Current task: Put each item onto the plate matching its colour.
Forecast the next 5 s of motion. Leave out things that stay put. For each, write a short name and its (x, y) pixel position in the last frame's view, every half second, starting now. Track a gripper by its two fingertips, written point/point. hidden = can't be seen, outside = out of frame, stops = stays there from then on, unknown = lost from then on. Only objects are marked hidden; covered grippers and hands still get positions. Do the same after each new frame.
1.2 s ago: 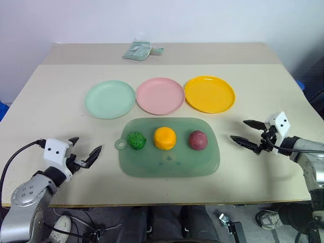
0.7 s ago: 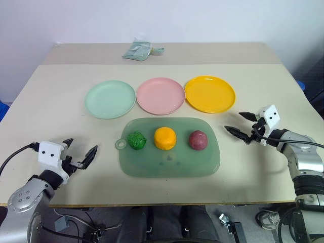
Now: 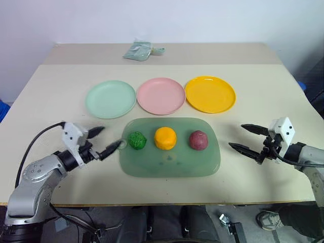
green toy cabbage: (137, 141) (138, 139) (114, 102) (113, 93) (116, 94) (115, 94) (115, 94) (112, 95) stops
yellow-orange fruit: (165, 138) (167, 138) (168, 138) (168, 138) (168, 135) (169, 131) (176, 124) (195, 108) (210, 95) stops
reddish-purple round fruit: (198, 140) (200, 141) (201, 141) hidden hidden hidden (201, 141) (203, 140) (204, 140) (201, 134) (179, 104)
left gripper: (105, 127)/(123, 140) (134, 131)/(144, 146) (111, 98)/(122, 104) (118, 109)/(130, 122) (134, 127)/(147, 147) (139, 134)/(151, 153) (130, 134)/(144, 152) (133, 133)/(147, 151) (135, 132)/(150, 150) (135, 130)/(150, 149) (118, 125)/(136, 139)
right gripper: (240, 126)/(228, 143) (227, 128)/(216, 149) (220, 124)/(208, 144) (194, 122)/(183, 143) (174, 122)/(166, 136) (171, 119)/(164, 130) (180, 110)/(167, 126) (197, 95)/(185, 105) (210, 93)/(198, 100) (202, 124)/(192, 142) (184, 98)/(172, 110)

